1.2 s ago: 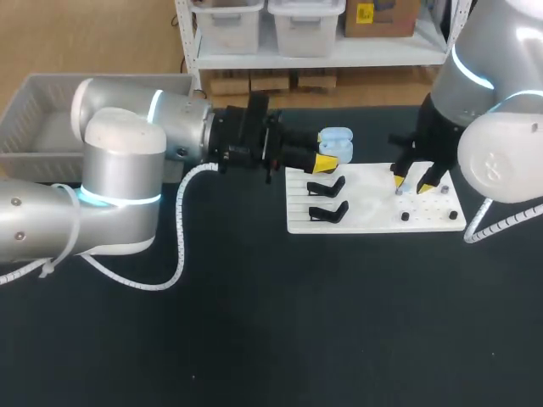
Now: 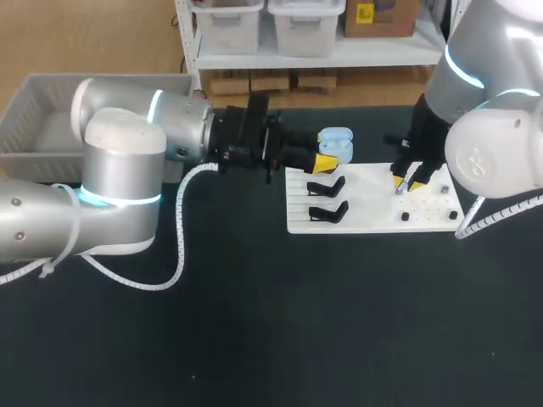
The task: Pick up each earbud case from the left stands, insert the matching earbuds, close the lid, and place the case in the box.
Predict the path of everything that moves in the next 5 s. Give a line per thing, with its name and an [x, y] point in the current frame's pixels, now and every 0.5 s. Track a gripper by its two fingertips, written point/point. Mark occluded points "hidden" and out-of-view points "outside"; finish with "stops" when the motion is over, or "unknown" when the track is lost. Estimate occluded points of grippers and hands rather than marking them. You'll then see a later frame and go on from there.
light blue earbud: [402, 187] [402, 154] [382, 126] [350, 134] [343, 137] [338, 137] [336, 137] [334, 139] [333, 137] [332, 131] [332, 136]
robot's right gripper: [400, 186]/[408, 188] [398, 157]/[408, 159] [379, 127]/[389, 127] [346, 134]/[357, 132] [338, 137]/[348, 135] [333, 137]/[342, 135] [330, 139]/[340, 136] [328, 141]/[338, 138] [327, 138]/[337, 135] [326, 130]/[336, 127] [326, 136]/[335, 133]

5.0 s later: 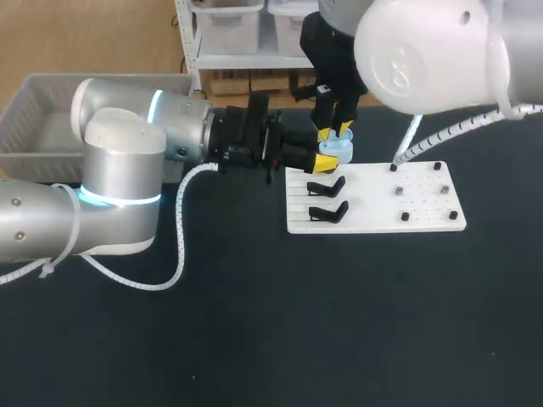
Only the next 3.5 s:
robot's right gripper: [326, 136]/[335, 133] [325, 140]/[334, 137] [326, 139]/[336, 136] [326, 141]/[335, 138] [316, 125]/[354, 120] [336, 108]/[389, 116] [341, 130]/[394, 137] [345, 128]/[399, 135]

